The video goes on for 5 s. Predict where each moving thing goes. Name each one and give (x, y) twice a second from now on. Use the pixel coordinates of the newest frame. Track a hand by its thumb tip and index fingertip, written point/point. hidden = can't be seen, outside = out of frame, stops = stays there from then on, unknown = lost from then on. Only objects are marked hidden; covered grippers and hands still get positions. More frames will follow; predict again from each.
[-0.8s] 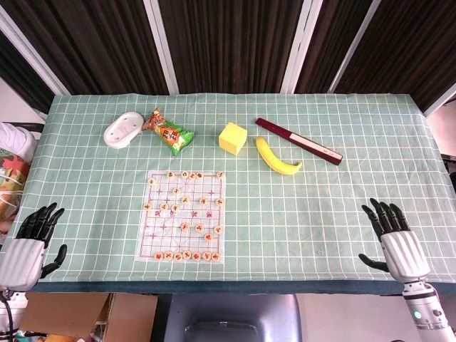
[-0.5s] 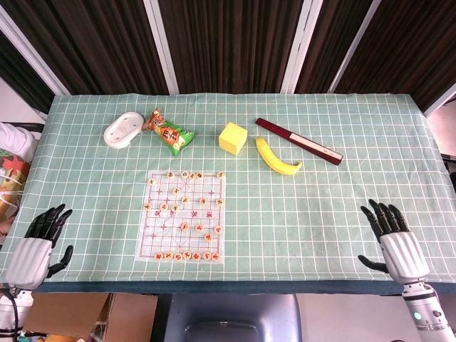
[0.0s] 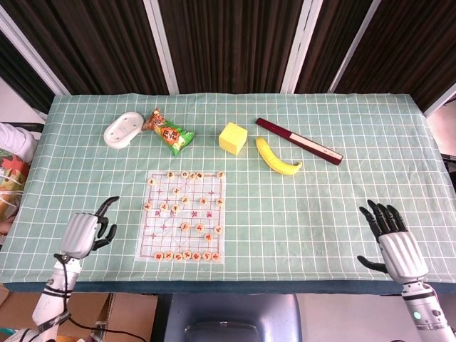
round wooden chess piece with red character: (164, 207) (164, 207) (164, 207) (164, 207) (164, 207) (165, 207) (171, 206) (166, 203) (150, 204) stops
left robot hand: (115, 225)/(118, 197) (142, 209)/(146, 191) (157, 212)/(161, 195) (160, 212)/(164, 199) (162, 212)/(165, 200) (164, 212)/(166, 201) (169, 211)/(171, 200) (164, 209)/(165, 198) (148, 209)/(150, 199) stops
right robot hand: (358, 257)/(360, 208) (356, 256)/(358, 207) (353, 255)/(357, 206) (352, 256)/(355, 207) (353, 256)/(356, 207) (353, 256)/(355, 207) (353, 256)/(355, 207) (353, 257)/(355, 207) (351, 259)/(352, 209) (350, 260)/(351, 211) (350, 262)/(350, 212)

